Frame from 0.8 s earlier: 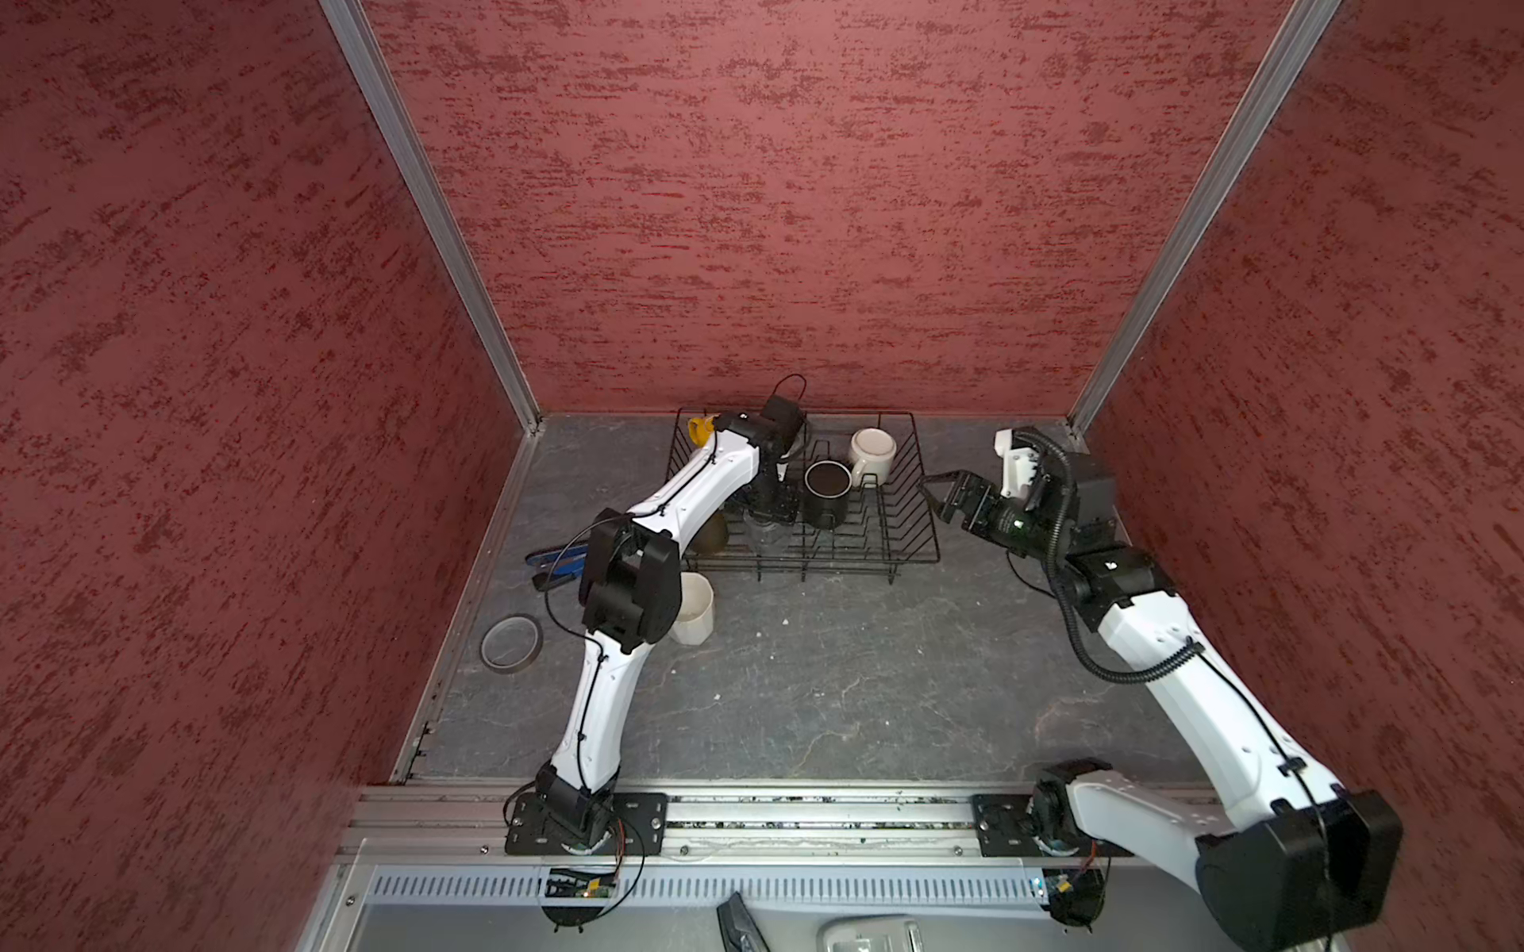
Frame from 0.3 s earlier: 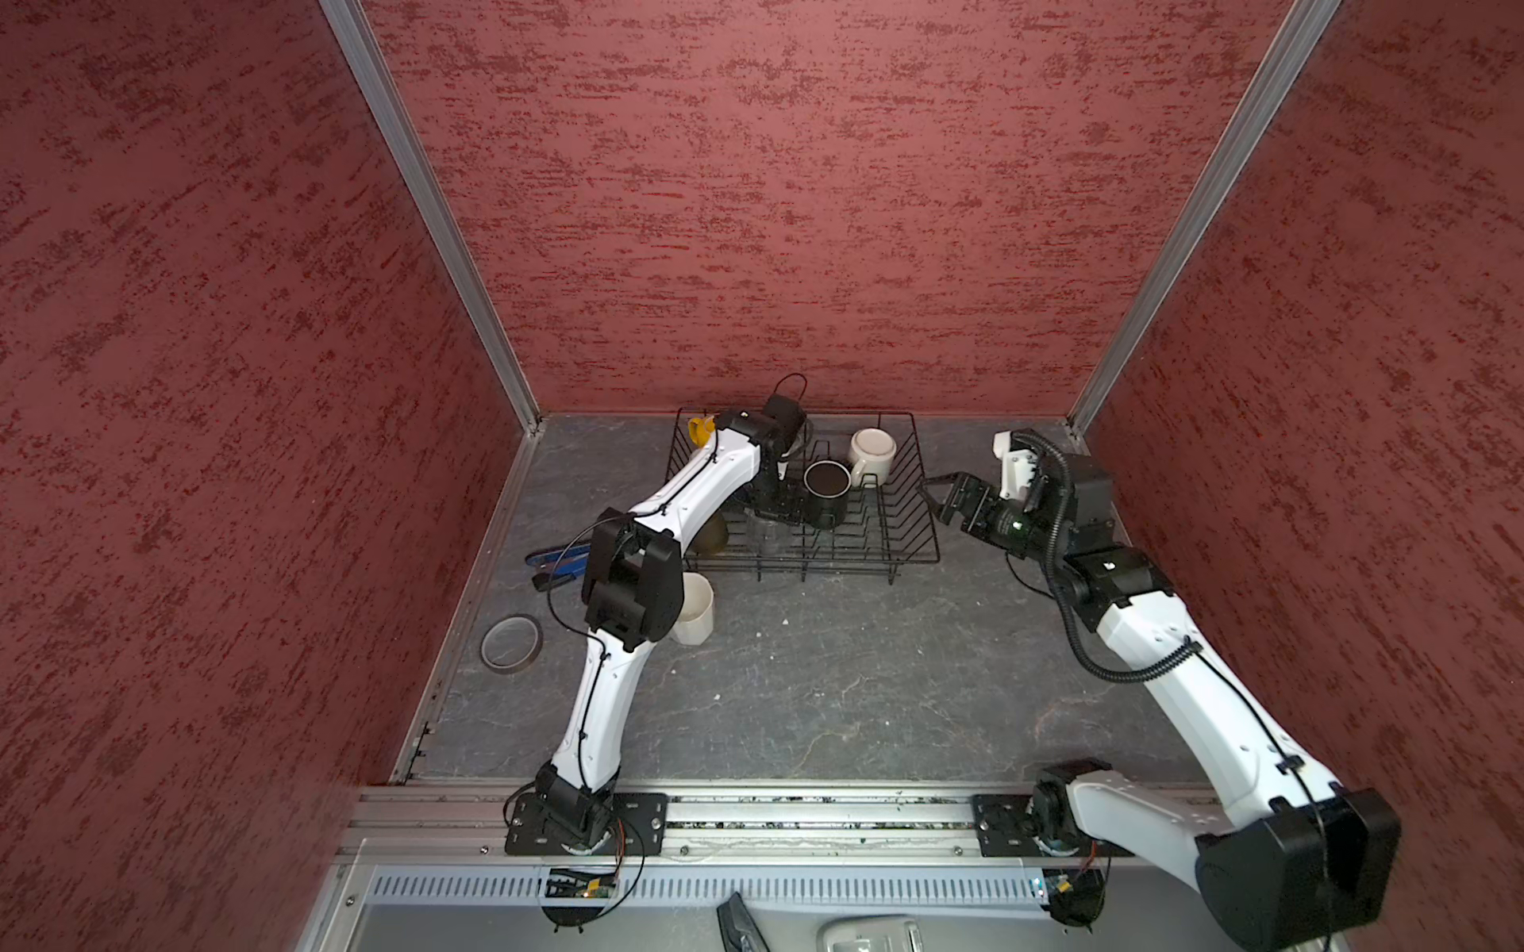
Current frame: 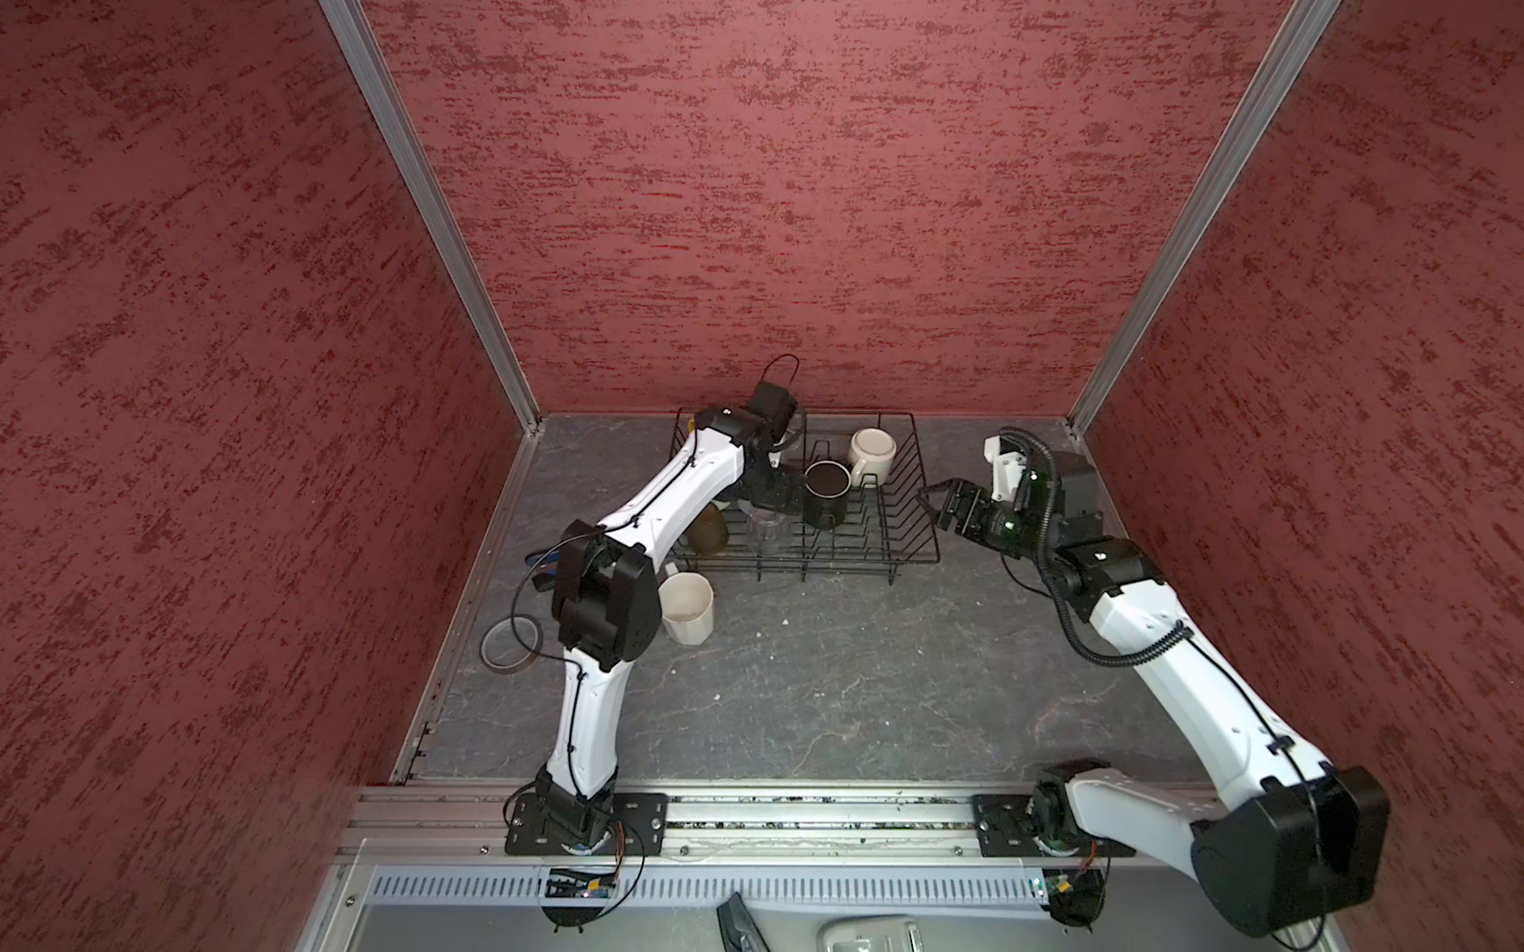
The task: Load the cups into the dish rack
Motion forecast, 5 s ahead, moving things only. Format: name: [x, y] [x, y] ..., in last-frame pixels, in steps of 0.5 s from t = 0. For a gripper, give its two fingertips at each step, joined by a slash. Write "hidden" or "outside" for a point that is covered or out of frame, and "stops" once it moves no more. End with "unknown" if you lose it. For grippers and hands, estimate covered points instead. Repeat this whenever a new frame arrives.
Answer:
white mug: [686, 607] [686, 607] [686, 607] [687, 610] [691, 614] [740, 578] [841, 483] [833, 477] [831, 477] [833, 478] [843, 473]
robot's left gripper: [740, 496]/[792, 507] [613, 452]/[680, 443] [532, 500]/[593, 471] [519, 510]/[577, 477] [518, 516]/[575, 483] [536, 500]/[586, 470] [726, 474]/[747, 466] [782, 475]/[791, 471] [824, 477]/[823, 480] [839, 487]/[836, 491] [841, 487]/[841, 486]
robot's right gripper: [914, 495]/[949, 510] [793, 572]/[833, 568] [717, 589]/[754, 579] [700, 595]/[727, 585] [709, 603]/[713, 601] [745, 580]/[749, 578] [858, 493]/[860, 493] [845, 480]/[847, 481] [840, 485]/[841, 486] [840, 484]/[840, 484] [847, 477]/[853, 481]

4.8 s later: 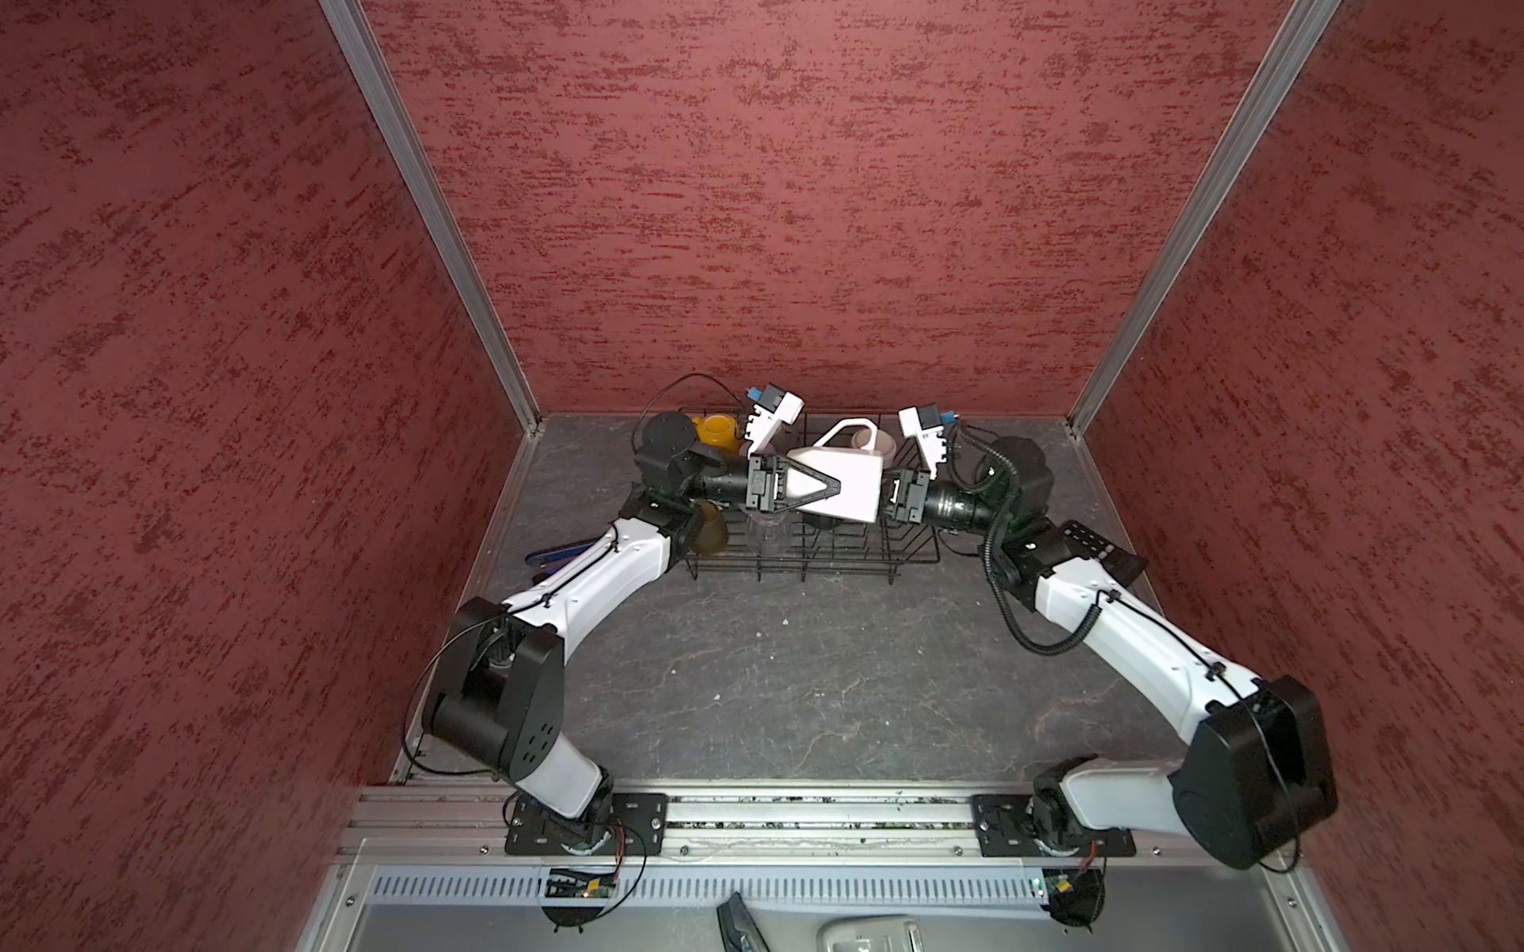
white mug: [836, 478] [855, 465] [870, 465] [873, 499] [872, 507] [874, 516] stops
robot's left gripper: [841, 487]/[839, 489] [840, 466]/[851, 463] [847, 474]/[882, 481] [846, 489]/[885, 508] [850, 496]/[887, 522] [855, 506]/[889, 535] [855, 509]/[889, 541] [855, 496]/[897, 532] [724, 445]/[784, 469] [588, 547]/[651, 542] [571, 544]/[629, 534]
robot's right gripper: [841, 482]/[843, 483] [908, 450]/[929, 466] [957, 461]/[991, 485] [986, 453]/[1023, 476] [985, 455]/[1022, 478] [979, 461]/[1016, 484] [976, 461]/[1012, 485] [981, 459]/[1021, 481] [991, 483]/[1044, 502] [989, 515]/[1045, 528] [987, 529]/[1044, 537]

